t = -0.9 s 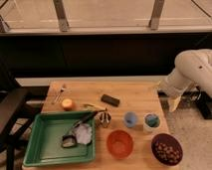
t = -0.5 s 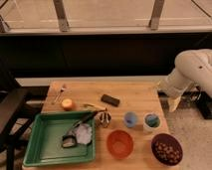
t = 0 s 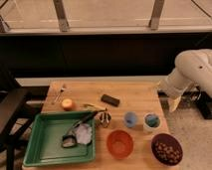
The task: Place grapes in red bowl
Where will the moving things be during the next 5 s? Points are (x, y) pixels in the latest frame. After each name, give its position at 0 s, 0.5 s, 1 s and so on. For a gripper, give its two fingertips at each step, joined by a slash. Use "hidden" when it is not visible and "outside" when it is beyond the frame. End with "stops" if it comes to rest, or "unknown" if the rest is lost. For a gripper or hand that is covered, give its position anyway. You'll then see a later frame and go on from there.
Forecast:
robot's right gripper: (170, 111)/(150, 92) (169, 111)/(150, 92) (169, 111)/(150, 92) (175, 116)/(154, 96) (180, 124)/(159, 103) (185, 134)/(164, 110) (186, 137)/(165, 113) (188, 140)/(166, 116) (188, 151)/(165, 127) (187, 159)/(165, 135) (185, 166)/(163, 141)

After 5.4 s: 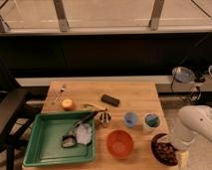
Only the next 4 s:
bunch of red grapes: (167, 152) (167, 151) (166, 150) (168, 149) (169, 150) (169, 148) (168, 136) (150, 130) (130, 138)
purple bowl: (167, 149) (166, 148) (165, 146) (166, 145) (168, 147) (169, 149) stops
robot's right gripper: (180, 168)/(159, 144) (171, 162)/(161, 150) (170, 153)/(168, 152) (175, 151)/(173, 150) (171, 152)/(170, 150) (169, 151)/(168, 149) (172, 138)/(171, 136) (156, 132)/(154, 131) (132, 139)/(129, 137)

